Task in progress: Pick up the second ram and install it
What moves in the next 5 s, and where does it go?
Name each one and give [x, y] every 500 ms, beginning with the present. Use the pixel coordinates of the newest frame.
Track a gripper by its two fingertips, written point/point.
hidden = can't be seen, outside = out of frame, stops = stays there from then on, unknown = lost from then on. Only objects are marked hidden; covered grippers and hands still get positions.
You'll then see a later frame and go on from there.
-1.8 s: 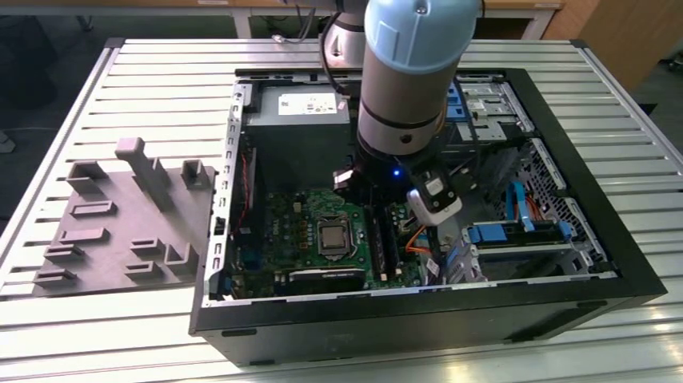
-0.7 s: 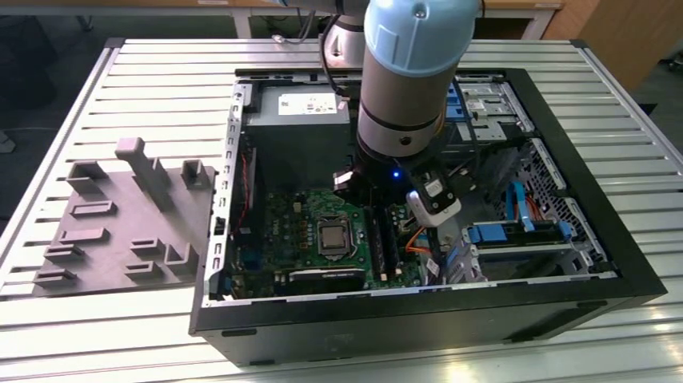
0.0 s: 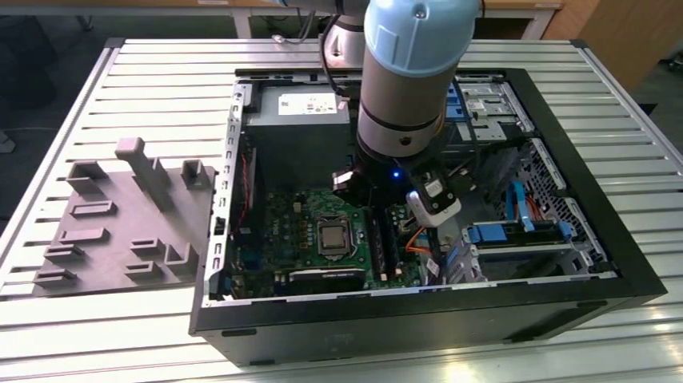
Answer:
gripper: [381, 215]/[374, 216] [381, 214]/[375, 215] [382, 209]/[376, 209] [383, 206]/[377, 206] [383, 206]/[377, 206] [380, 206]/[380, 206] [381, 206]/[380, 206] [381, 206]/[380, 206] [380, 205]/[380, 205] [380, 201]/[379, 201] [379, 197]/[378, 197]

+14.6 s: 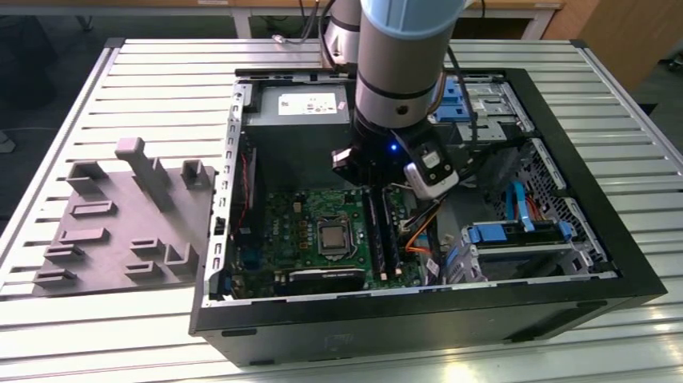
gripper: [377, 196]/[376, 196] [377, 195]/[377, 195] [377, 194]/[377, 194] [379, 205]/[379, 205] [379, 206]/[379, 206] [380, 207]/[379, 207] [380, 208]/[379, 208] [380, 209]/[380, 210] stops

